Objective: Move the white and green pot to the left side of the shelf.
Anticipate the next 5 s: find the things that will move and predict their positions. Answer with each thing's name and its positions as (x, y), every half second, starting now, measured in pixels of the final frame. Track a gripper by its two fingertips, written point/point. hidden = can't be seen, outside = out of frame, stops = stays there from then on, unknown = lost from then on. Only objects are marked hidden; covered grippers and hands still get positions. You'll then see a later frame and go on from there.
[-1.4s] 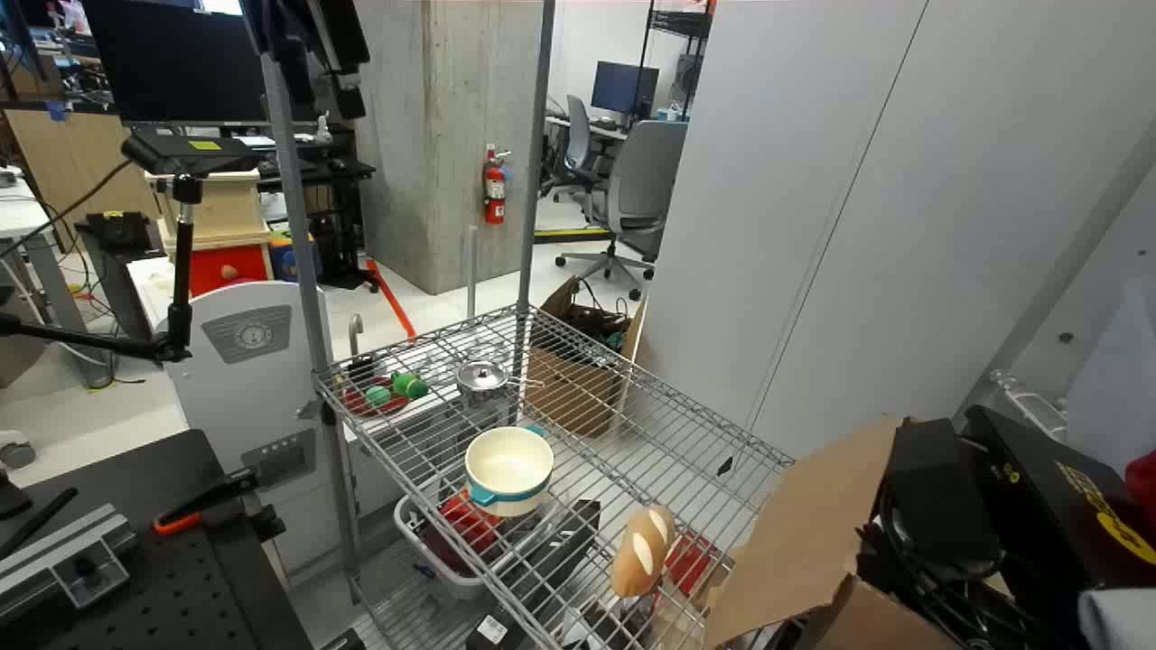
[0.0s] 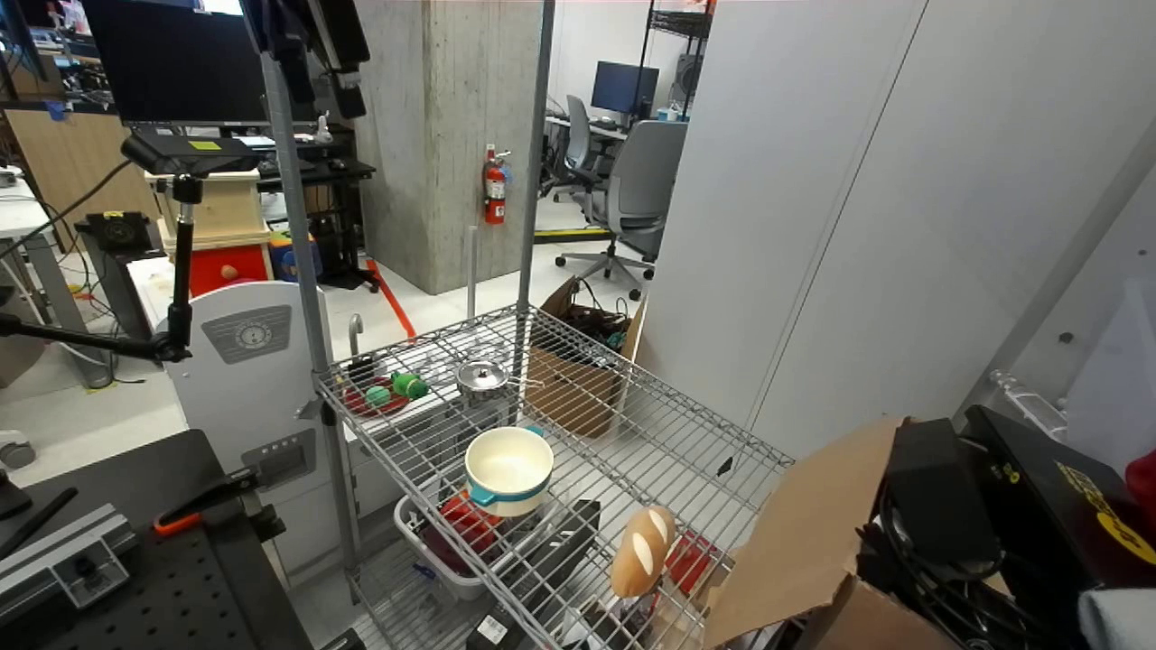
white and green pot: (508, 469) (508, 469) (508, 469) (508, 469) (508, 469) (508, 469) (508, 470) (511, 470) (500, 437) (429, 381) (407, 390)
gripper: (356, 116)/(310, 104) (390, 179)/(346, 161) (453, 339)/(415, 307) (445, 405)/(408, 371) (465, 449)/(427, 417) (496, 452)/(456, 426) (508, 463)/(477, 444) (504, 465)/(495, 459) (490, 447)/(488, 445) (397, 370)/(395, 369) (375, 385)/(372, 384)

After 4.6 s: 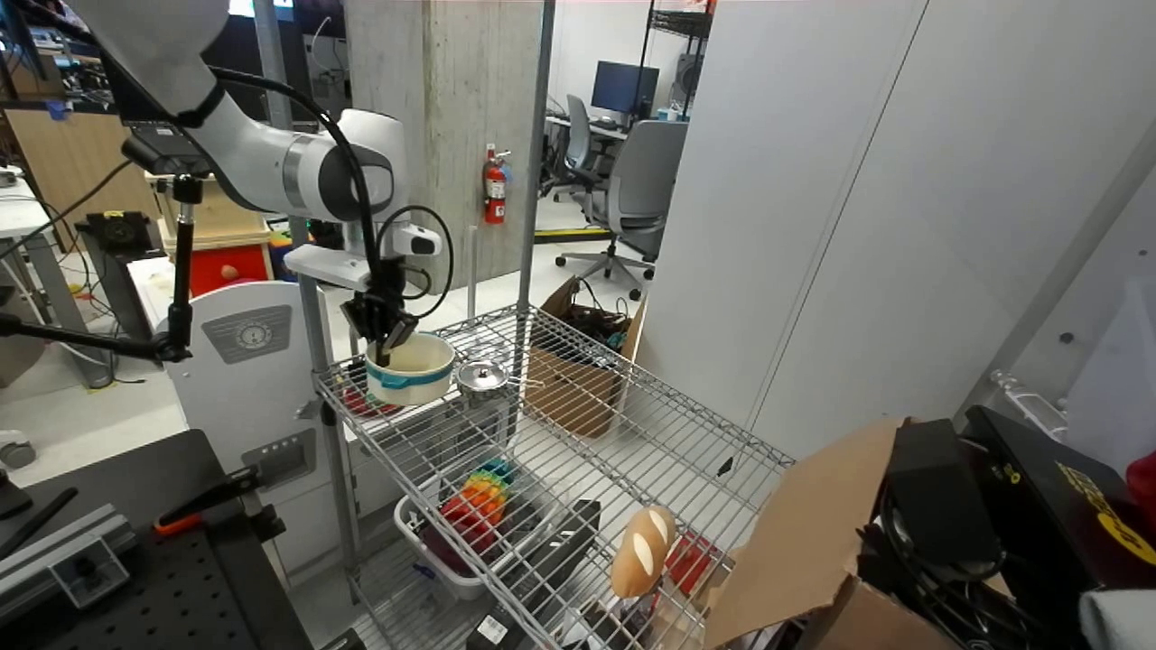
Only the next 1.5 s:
white and green pot: (410, 368) (407, 395) (419, 418) (428, 433)
gripper: (384, 366)/(381, 365) (379, 392)/(377, 391) (399, 423)/(397, 422) (401, 427)/(399, 426)

